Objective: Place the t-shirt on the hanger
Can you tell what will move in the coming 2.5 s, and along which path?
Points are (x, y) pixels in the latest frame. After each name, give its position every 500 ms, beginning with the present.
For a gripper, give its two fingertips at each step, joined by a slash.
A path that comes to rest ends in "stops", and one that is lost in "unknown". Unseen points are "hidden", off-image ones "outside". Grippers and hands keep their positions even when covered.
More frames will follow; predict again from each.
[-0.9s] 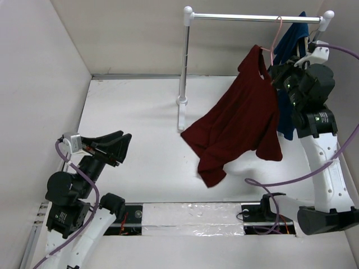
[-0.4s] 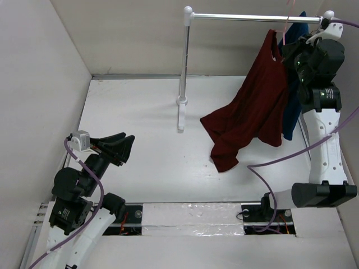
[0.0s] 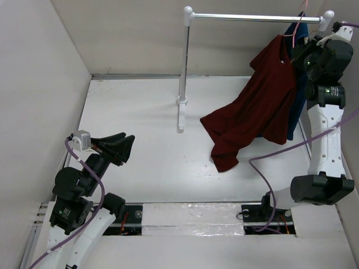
pink hanger: (292, 39) (294, 46) stops
robot's right gripper: (296, 47)/(296, 47) (295, 58)/(295, 58) (294, 54)/(309, 65) (254, 102)/(265, 95) (225, 149)/(232, 138) (217, 150)/(226, 140)

